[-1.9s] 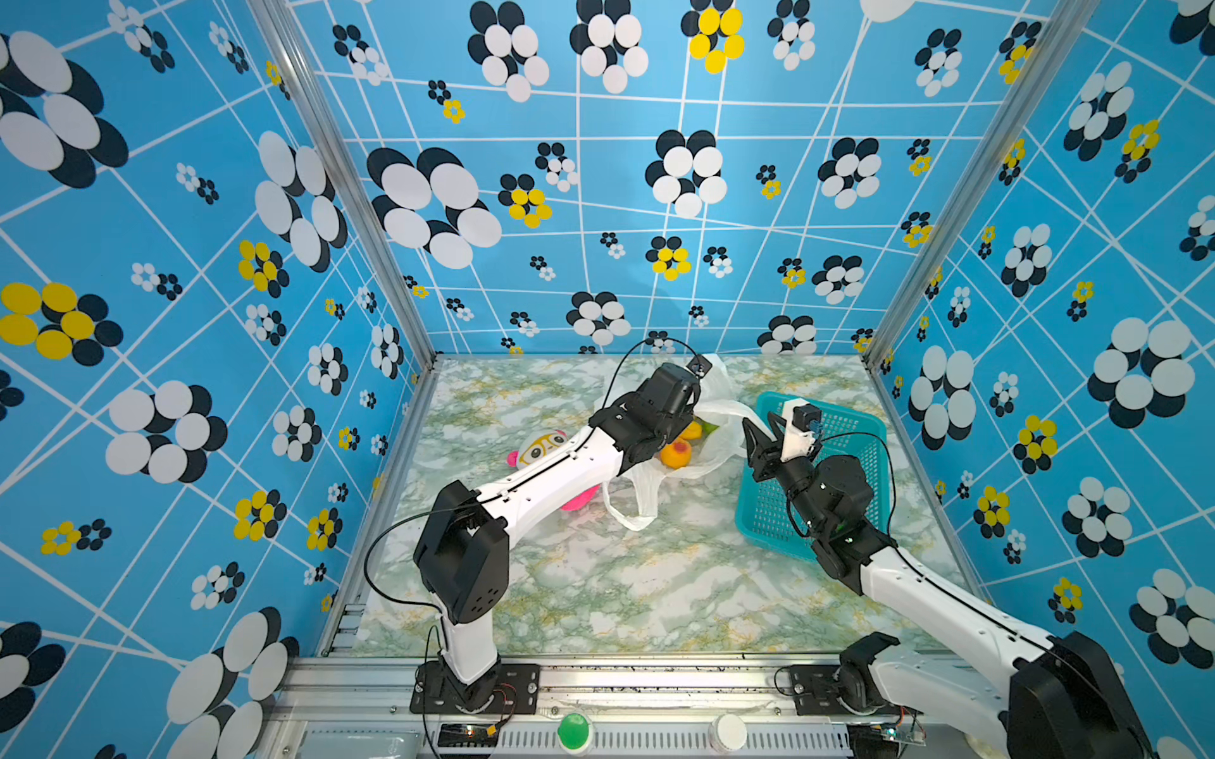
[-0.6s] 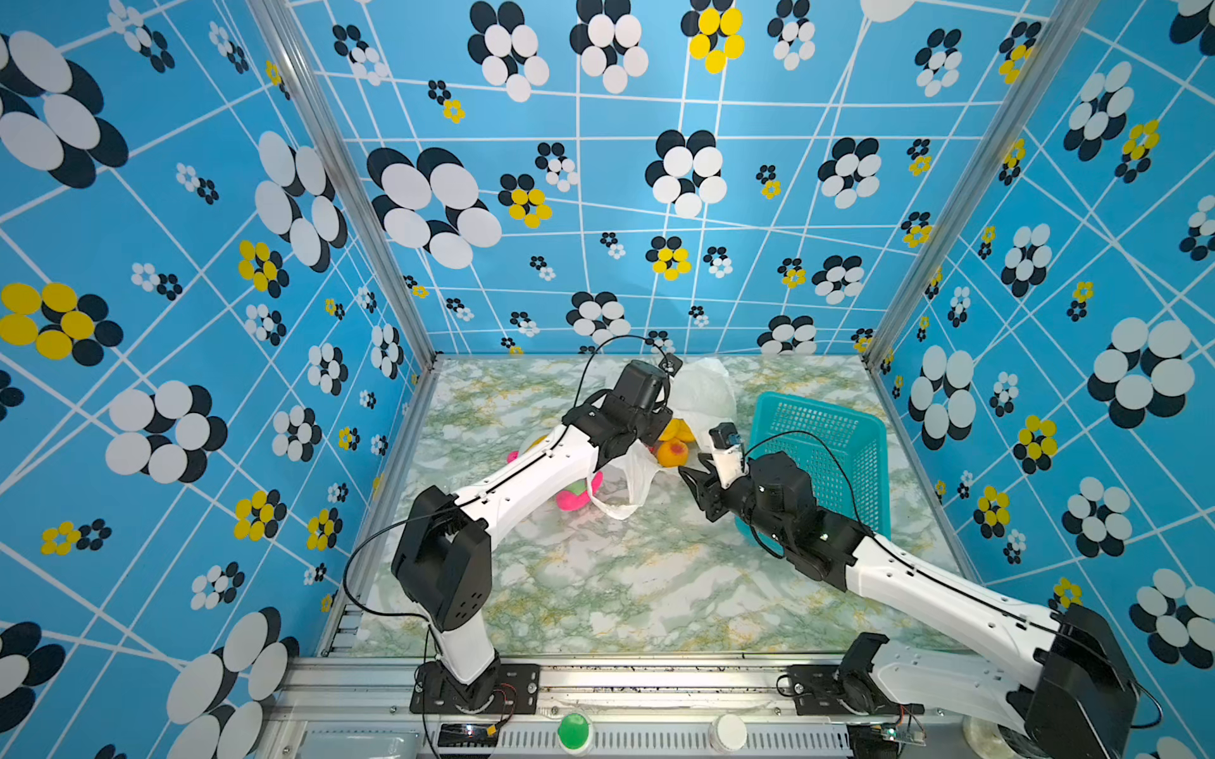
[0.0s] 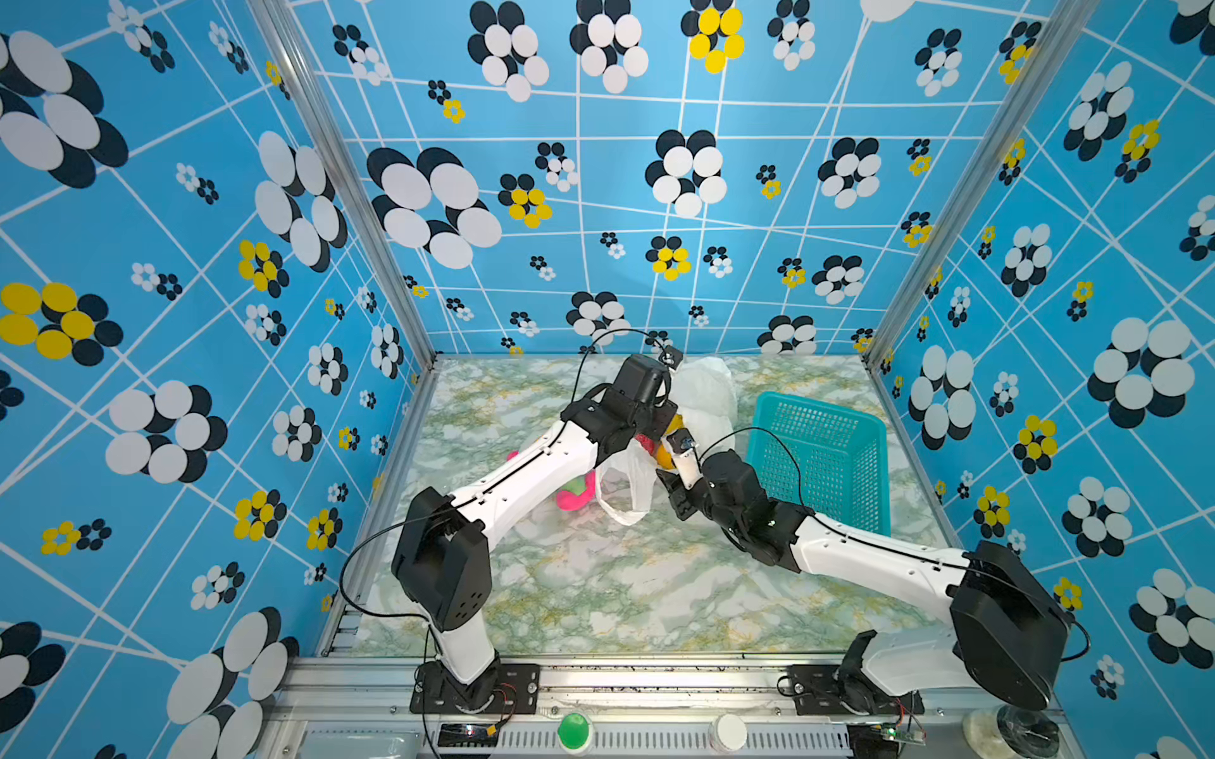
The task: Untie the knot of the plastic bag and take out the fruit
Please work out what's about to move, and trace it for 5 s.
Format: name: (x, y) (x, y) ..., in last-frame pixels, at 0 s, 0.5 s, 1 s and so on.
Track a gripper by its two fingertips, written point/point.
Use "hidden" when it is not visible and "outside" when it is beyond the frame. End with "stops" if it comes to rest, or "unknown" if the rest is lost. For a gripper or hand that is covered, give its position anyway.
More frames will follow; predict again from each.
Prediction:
red fruit: (645, 442) (640, 442) (638, 443) (636, 444) (634, 444) (634, 444) (634, 444) (634, 444) (632, 445) (627, 447) (621, 449)
robot's right gripper: (656, 472)/(670, 462) (639, 485)/(650, 473) (652, 465)/(660, 460) (664, 447)/(677, 442) (683, 472)/(719, 455) (695, 495)/(734, 469) (653, 505)/(688, 470) (699, 455)/(699, 455) (763, 435)/(764, 435) (734, 410)/(746, 408) (745, 434)/(785, 428)

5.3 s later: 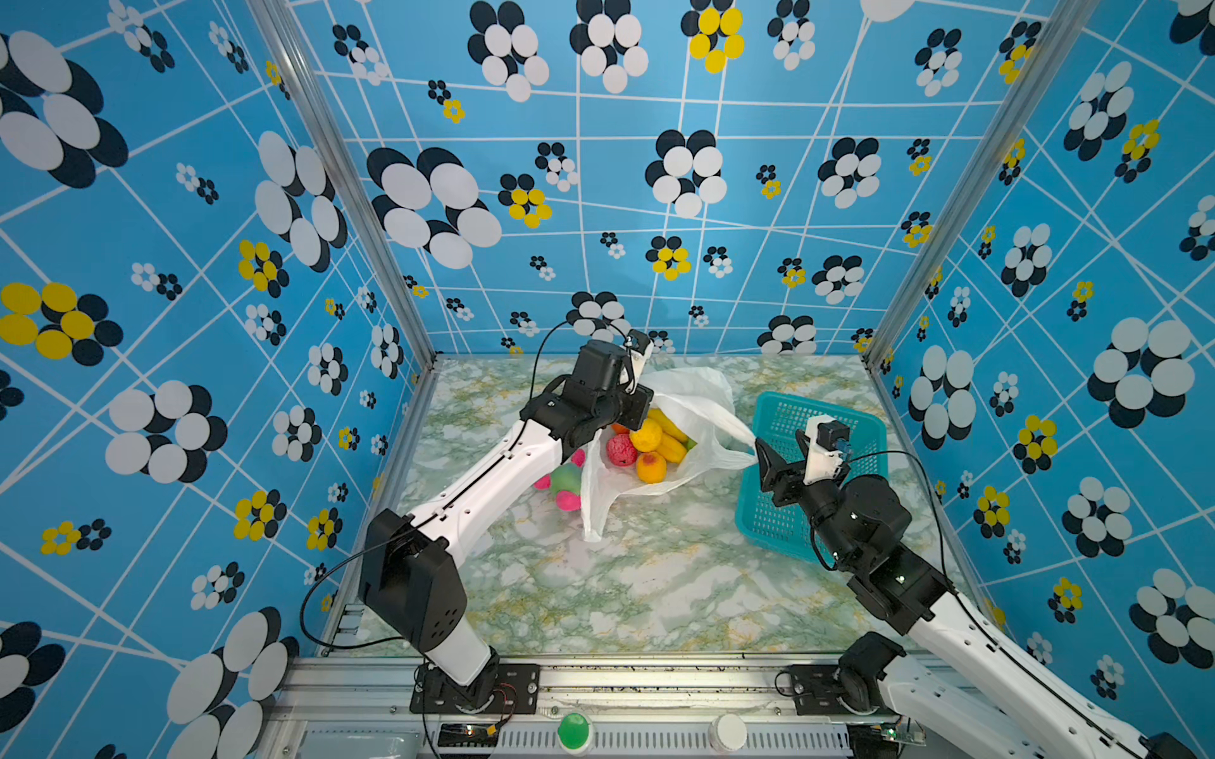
yellow lemon: (645, 436) (644, 440) (644, 440) (644, 440) (644, 436) hidden hidden hidden hidden hidden (721, 459)
robot's right gripper: (757, 441)/(794, 433) (703, 467)/(733, 446) (618, 495)/(637, 474) (630, 476)/(642, 466) (633, 452)/(655, 442) (620, 442)/(656, 428) (628, 431)/(658, 422) (627, 438)/(656, 428) (632, 449)/(658, 439) (641, 456)/(668, 444) (683, 466)/(711, 447)

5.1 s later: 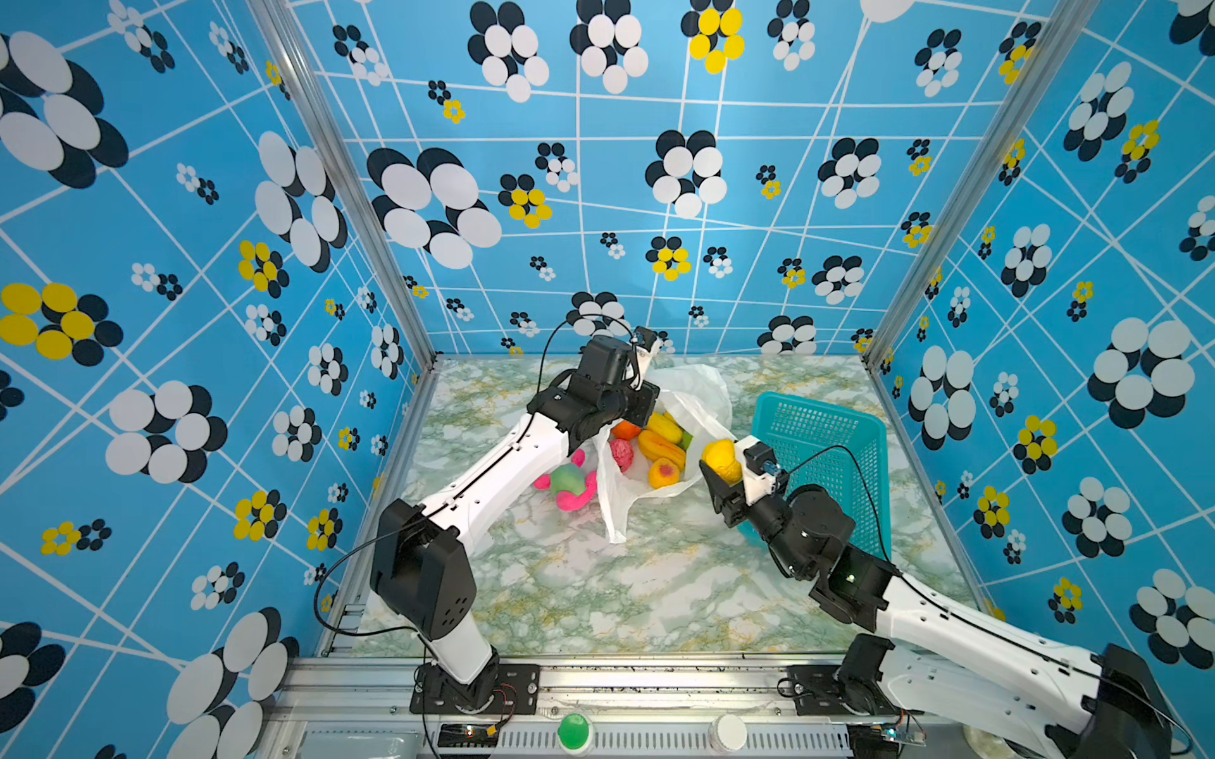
yellow lemon: (721, 459) (794, 448) hidden hidden (775, 452) stops
robot's right gripper: (702, 462)/(733, 445) (778, 442)/(811, 447) (760, 443)/(787, 450) (754, 435)/(794, 447) (789, 409)/(832, 432) (692, 460)/(715, 447) (624, 495)/(641, 475) (620, 473)/(636, 460) (635, 456)/(662, 442) (638, 457)/(669, 441) (651, 466)/(686, 446)

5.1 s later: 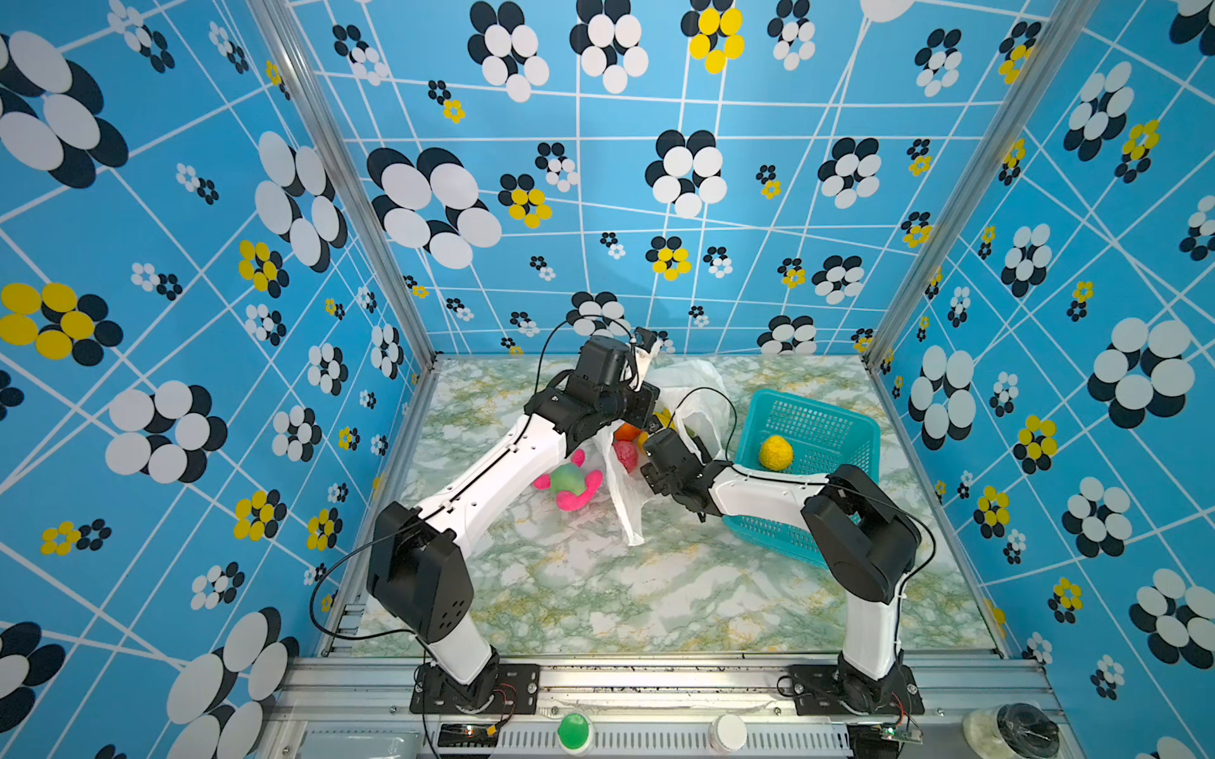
white plastic bag: (666, 433) (664, 433) (657, 436) (645, 442) (634, 441) (624, 440) (621, 441) stops
pink and green plush toy: (560, 472) (560, 472) (552, 475) (541, 478) (524, 470) (510, 462) stops
green fruit: (683, 444) (681, 444) (681, 446) (681, 448) hidden hidden hidden hidden (630, 450) stops
long orange mango: hidden hidden (643, 448) (634, 452) (614, 448) (596, 445) (594, 446) (602, 450) stops
long yellow fruit: (661, 419) (659, 419) (656, 422) (653, 425) (633, 428) (616, 430) (614, 429) (622, 429) (628, 427) stops
robot's right gripper: (654, 466)/(689, 447) (647, 474)/(682, 457) (657, 479)/(675, 471) (582, 475)/(592, 460) (558, 468)/(563, 451) (549, 456)/(552, 440) (548, 451)/(550, 435) (577, 473)/(582, 455) (601, 479)/(611, 461) (663, 468)/(681, 453) (786, 431)/(809, 436)

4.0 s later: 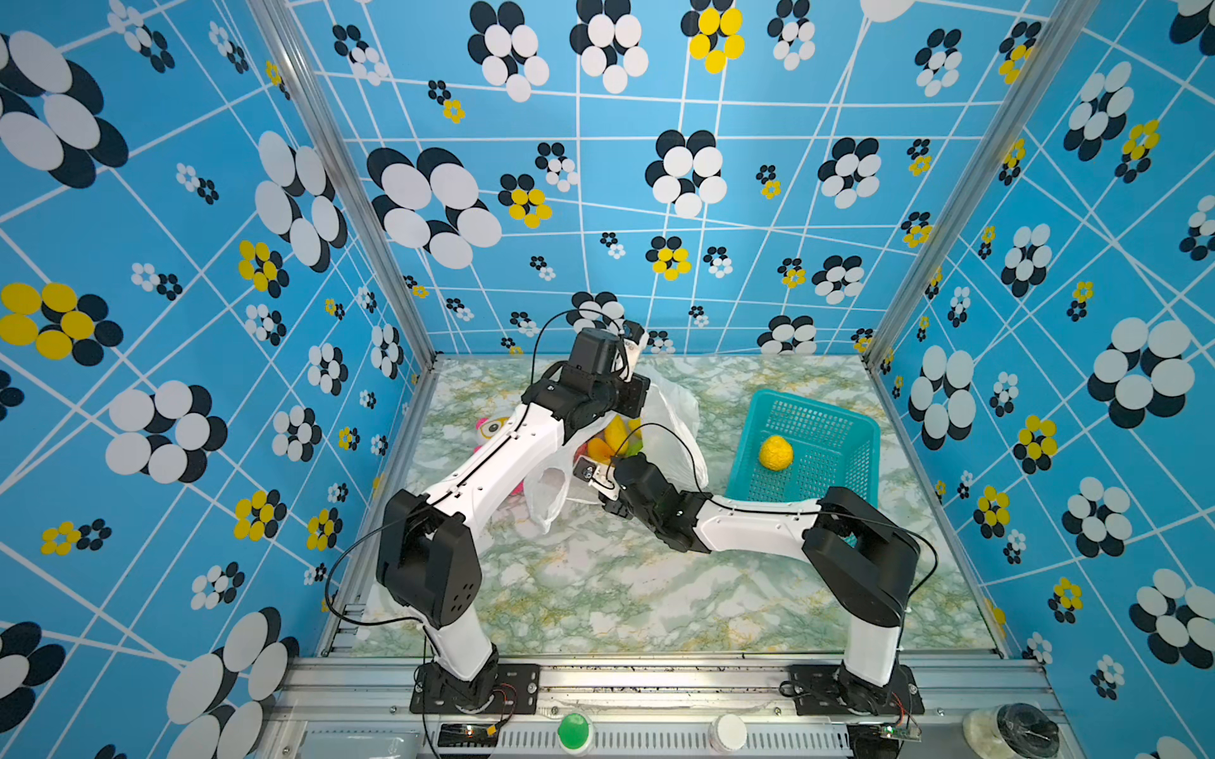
green fruit: (630, 450) (632, 450) (635, 451) (636, 452) (636, 452) (636, 452) (636, 452) (635, 450) (645, 447) (659, 446) (663, 446)
long orange mango: (602, 454) (603, 456) (605, 459) (606, 461) (606, 461) (606, 461) (606, 461) (606, 461) (617, 460) (633, 464) (638, 468)
long yellow fruit: (628, 427) (630, 426) (631, 425) (632, 425) (632, 425) (632, 425) (632, 425) (632, 425) (644, 426) (655, 422) (657, 420)
robot's right gripper: (601, 479)/(610, 461) (663, 468)/(681, 453) (786, 431)/(808, 436) (819, 451)/(837, 462) (806, 459)/(821, 472) (813, 427)/(848, 458) (731, 433)/(773, 431) (642, 429)/(685, 416) (698, 401)/(699, 401) (724, 403)/(724, 403) (715, 404)/(749, 404)

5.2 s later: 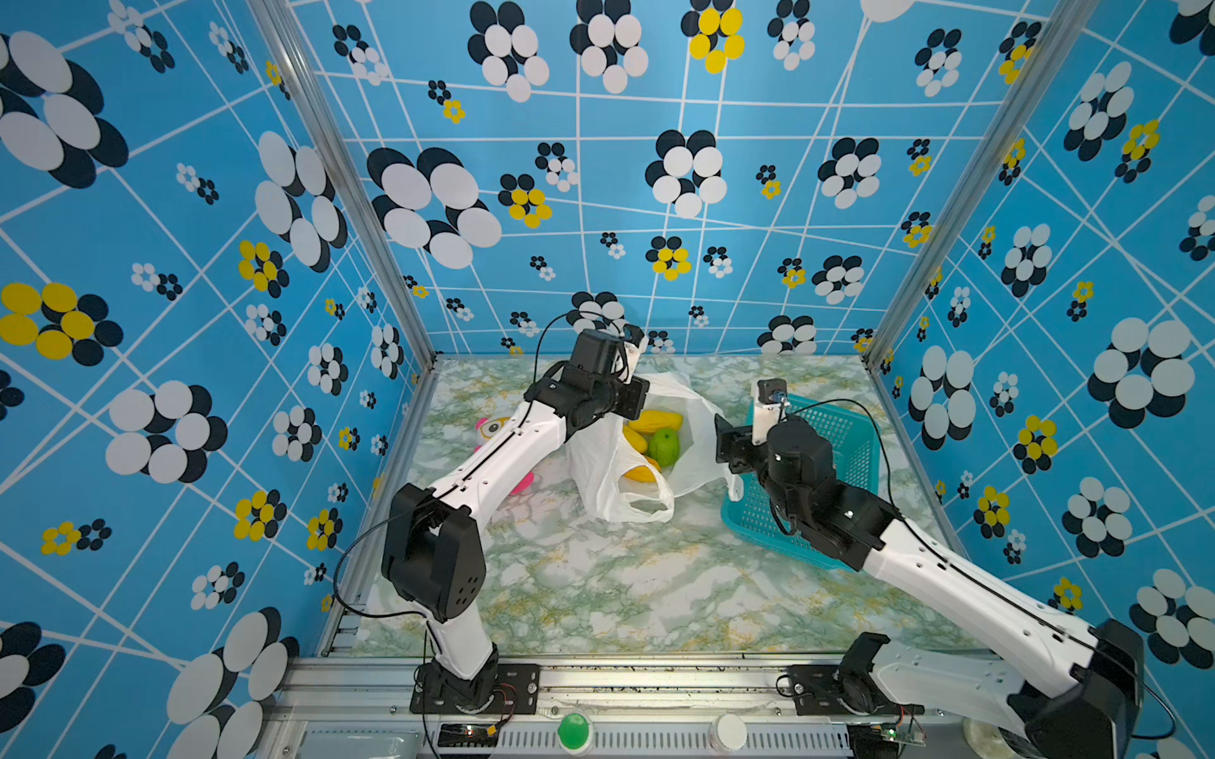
white plastic bag: (644, 446) (644, 446) (644, 446) (644, 446) (642, 441) (639, 437) (638, 437) (639, 438) (640, 441) (651, 443) (683, 454)
green fruit: (663, 446) (663, 446) (663, 446) (661, 448) hidden hidden hidden hidden (683, 459) (711, 447) (763, 444)
long orange mango: (638, 469) (638, 469) (638, 469) (636, 469) (636, 469) (640, 467) (645, 467) (645, 468) (644, 470) (650, 467) (687, 482)
long yellow fruit: (657, 421) (657, 421) (657, 421) (657, 425) (655, 423) (659, 422) (660, 421) (656, 424) (659, 425) (671, 434) (710, 459)
robot's left gripper: (644, 390)/(645, 390) (645, 390)/(646, 391) (645, 390)/(646, 391) (646, 388)/(647, 389) (646, 387)/(647, 387) (647, 386)/(648, 387) (647, 386)/(648, 387) (647, 386)/(648, 387) (647, 386)/(648, 387) (650, 383)/(651, 384) (670, 389)/(671, 390)
robot's right gripper: (717, 417)/(764, 411) (651, 478)/(673, 457) (642, 467)/(652, 458) (663, 454)/(666, 453) (640, 443)/(666, 433) (644, 443)/(680, 433) (648, 440)/(681, 432) (653, 444)/(676, 438) (664, 436)/(688, 431) (683, 441)/(707, 432) (756, 435)/(785, 431)

